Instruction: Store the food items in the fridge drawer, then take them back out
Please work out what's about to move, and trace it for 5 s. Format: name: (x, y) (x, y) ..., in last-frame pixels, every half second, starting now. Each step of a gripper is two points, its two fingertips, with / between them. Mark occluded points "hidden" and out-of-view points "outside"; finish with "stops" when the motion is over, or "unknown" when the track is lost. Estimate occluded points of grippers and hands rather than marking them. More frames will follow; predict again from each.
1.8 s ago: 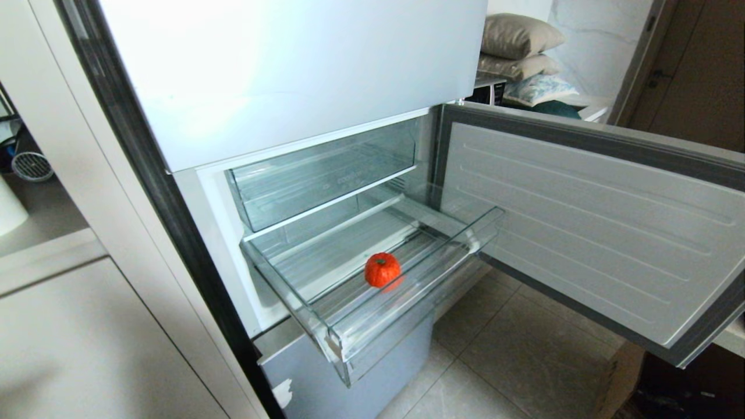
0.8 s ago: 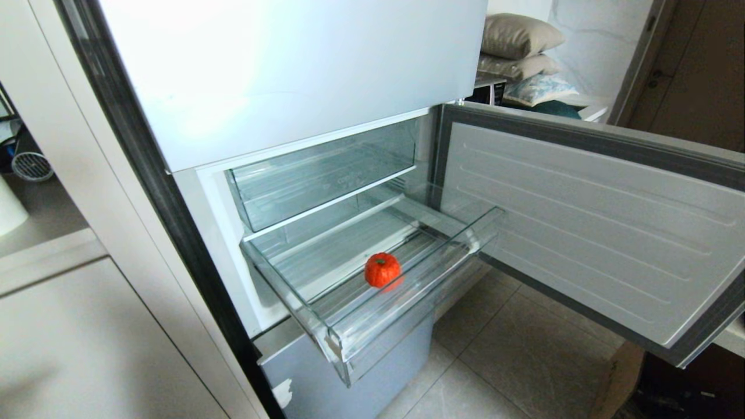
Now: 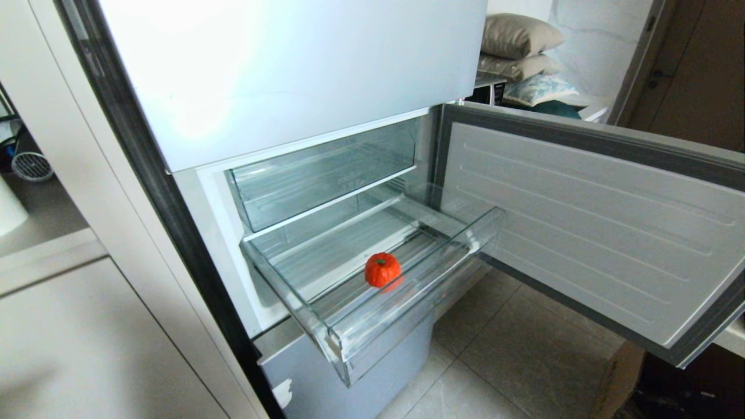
small orange pumpkin: (383, 270) (383, 270) (383, 270) (383, 270) (383, 270) (385, 270) (466, 275) (543, 294) stops
robot's right gripper: outside outside outside outside outside outside outside outside (741, 256)/(743, 255) (624, 268)/(655, 262) (573, 271)/(618, 261)

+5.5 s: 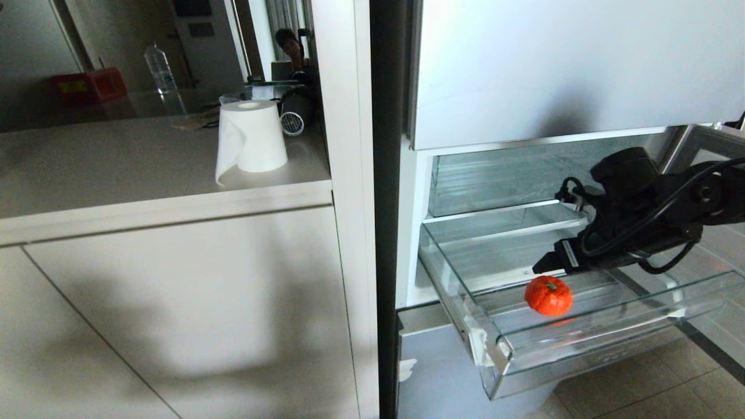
small orange pumpkin: (548, 296) (548, 296) (551, 294) (576, 280) (600, 267) (644, 261) hidden hidden hidden hidden hidden
robot's right gripper: (543, 267)/(590, 259) (535, 282)/(582, 274) (530, 293)/(577, 287) (535, 293)/(568, 289) (549, 262)/(584, 258) (613, 253)/(659, 248) outside outside stops

